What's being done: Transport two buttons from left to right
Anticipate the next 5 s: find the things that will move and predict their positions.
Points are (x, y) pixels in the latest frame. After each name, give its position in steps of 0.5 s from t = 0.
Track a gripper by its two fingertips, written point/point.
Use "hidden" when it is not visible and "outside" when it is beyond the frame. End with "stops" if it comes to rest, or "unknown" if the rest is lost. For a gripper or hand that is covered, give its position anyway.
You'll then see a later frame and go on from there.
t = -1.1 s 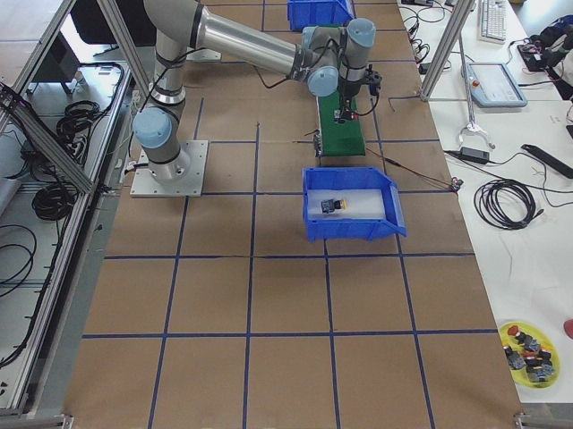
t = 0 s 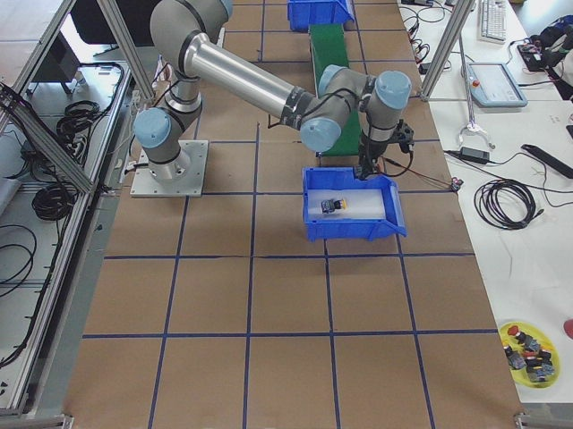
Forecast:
red-capped push button: (364, 172) (364, 183) (364, 193) (364, 203) stops
robot's right gripper: (361, 169)/(363, 180) (364, 188)/(366, 199) (360, 196)/(362, 206) (359, 198)/(360, 209) (361, 189)/(364, 213) (368, 171)/(373, 195) (365, 135)/(366, 158) (352, 73)/(354, 91) (322, 47)/(323, 64) (293, 54)/(294, 71) (292, 55)/(294, 72)

